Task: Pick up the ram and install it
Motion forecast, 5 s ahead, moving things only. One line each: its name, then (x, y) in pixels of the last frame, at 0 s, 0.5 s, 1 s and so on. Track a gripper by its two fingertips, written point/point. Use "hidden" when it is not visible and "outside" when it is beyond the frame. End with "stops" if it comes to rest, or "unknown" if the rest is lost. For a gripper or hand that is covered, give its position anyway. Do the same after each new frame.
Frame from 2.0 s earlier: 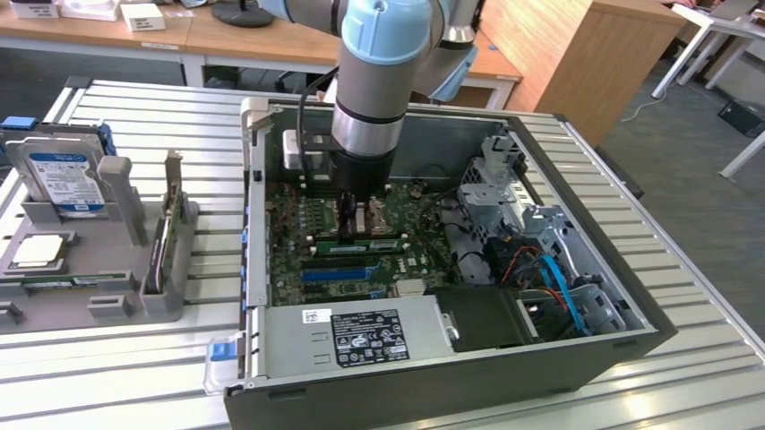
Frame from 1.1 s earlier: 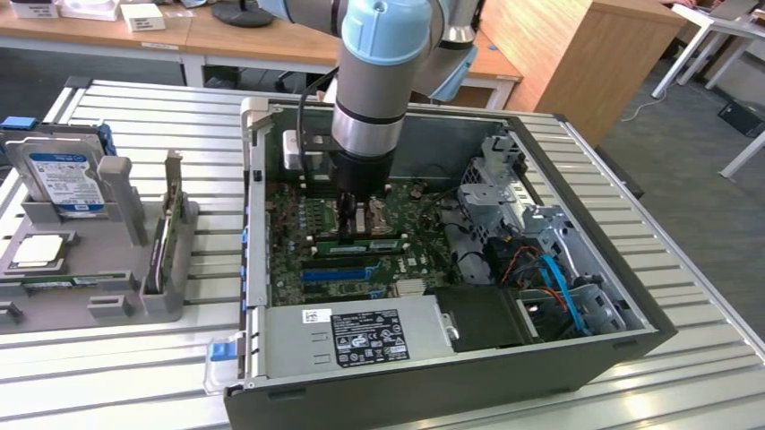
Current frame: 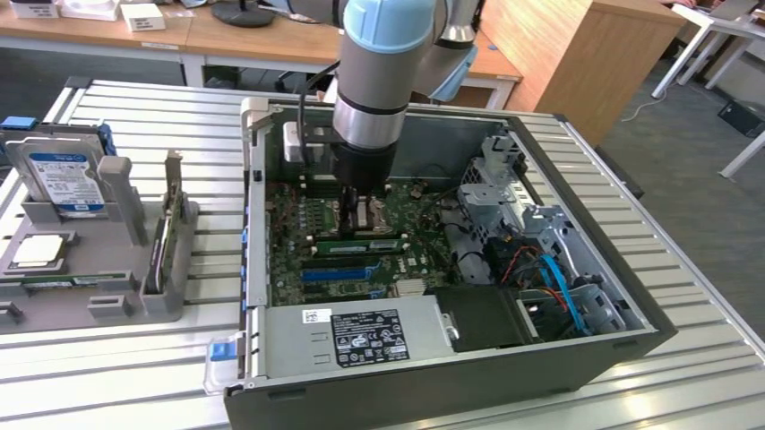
black robot gripper: (347, 236)/(347, 233) (348, 231)/(348, 228) (349, 228)/(349, 224) (350, 227)/(350, 223) (356, 227)/(356, 223) (363, 226)/(363, 223) (370, 226)/(370, 222) stops

